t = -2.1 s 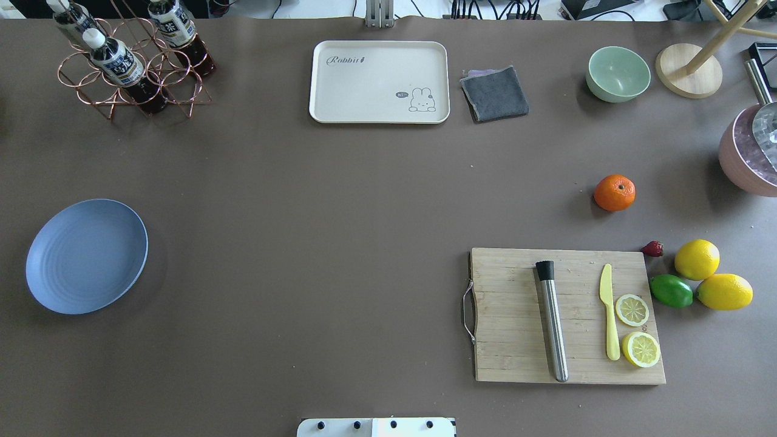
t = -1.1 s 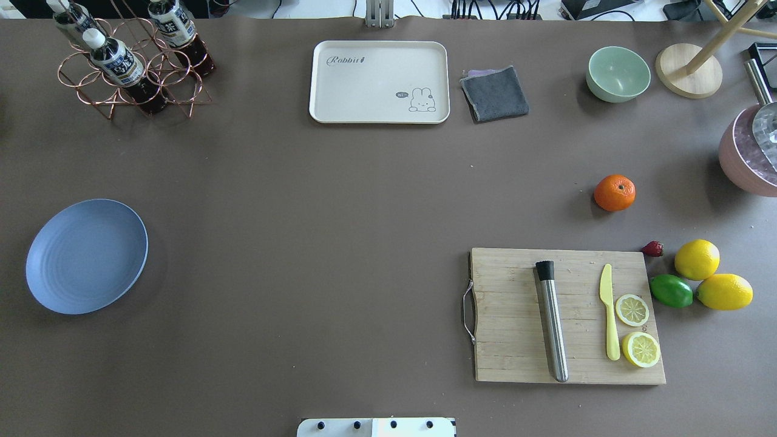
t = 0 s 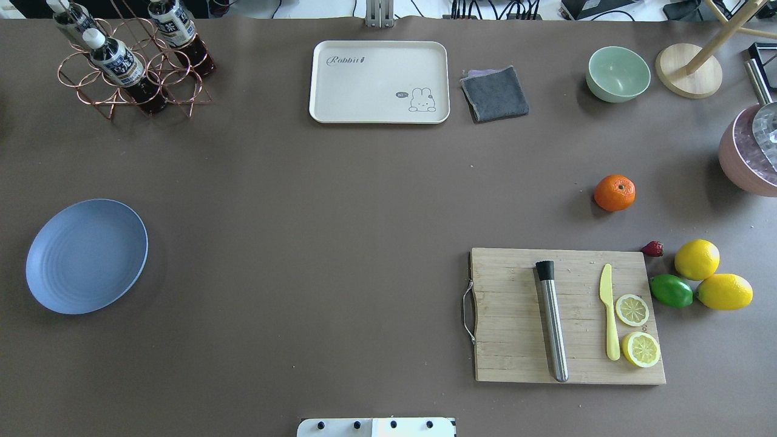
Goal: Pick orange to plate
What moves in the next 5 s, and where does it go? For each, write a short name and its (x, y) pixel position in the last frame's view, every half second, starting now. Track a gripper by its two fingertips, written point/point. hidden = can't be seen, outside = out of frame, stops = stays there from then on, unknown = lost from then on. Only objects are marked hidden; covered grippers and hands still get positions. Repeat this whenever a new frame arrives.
blue plate: (87, 256) (87, 256) (87, 256) (87, 256) (87, 256) (88, 257) (97, 242) (192, 184) (348, 198) (382, 206) (381, 205)
robot's left gripper: outside outside outside outside/(32, 215) (31, 236)/(59, 242) (50, 245)/(58, 246) (56, 233)/(58, 233) (141, 182)/(143, 181) (296, 203)/(298, 202) (333, 209)/(335, 209) (256, 175)/(282, 169)
robot's right gripper: outside outside (774, 151)/outside (723, 159)/(769, 157) (720, 159)/(766, 157) (721, 158)/(767, 157) (721, 158)/(767, 157) (720, 158)/(766, 156) (720, 159)/(767, 157) (720, 160)/(766, 158) (705, 153)/(752, 154)

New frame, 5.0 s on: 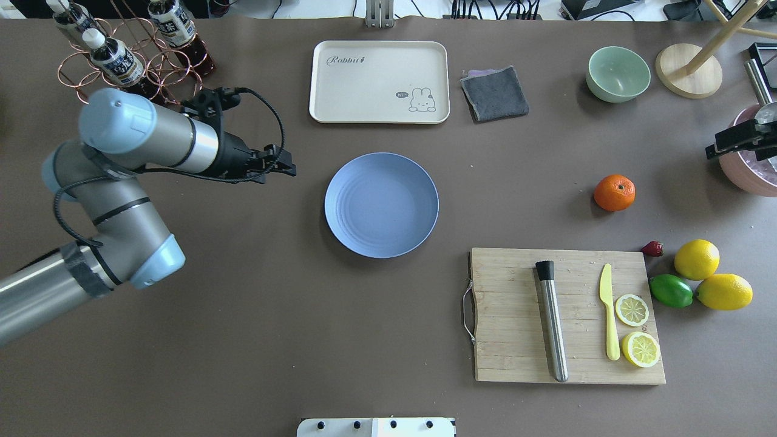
orange: (614, 193) (614, 193) (614, 193) (614, 193) (614, 193) (613, 193) (582, 184) (550, 175) (484, 185) (411, 199) (380, 205)
robot's left gripper: (269, 180)/(293, 174) (75, 139)/(109, 140) outside outside outside outside outside outside outside outside outside
robot's right gripper: (708, 154)/(755, 155) (650, 153)/(696, 158) (607, 164)/(654, 166) (597, 173)/(642, 173) (597, 181)/(639, 181) (593, 189)/(634, 188) (590, 193)/(627, 192) (543, 175)/(578, 178) (440, 188)/(475, 198) (376, 200)/(410, 211) (366, 201)/(399, 212)

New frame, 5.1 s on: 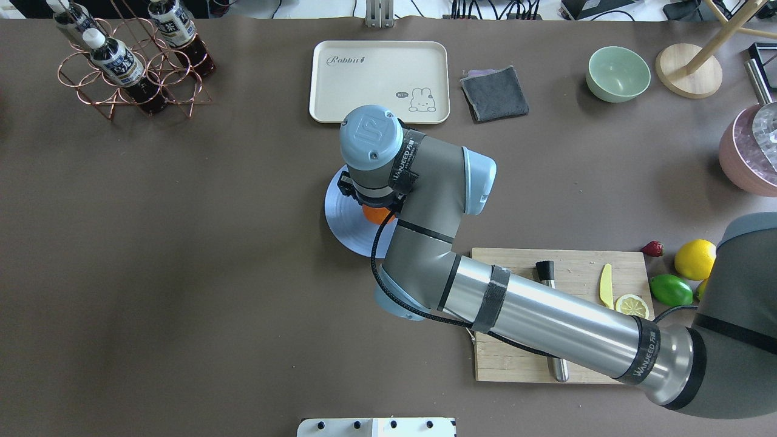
robot's right gripper: (365, 201)/(398, 212) (358, 199)/(397, 211) (379, 157)/(424, 169) (551, 109)/(602, 110) (760, 133)/outside outside outside stops

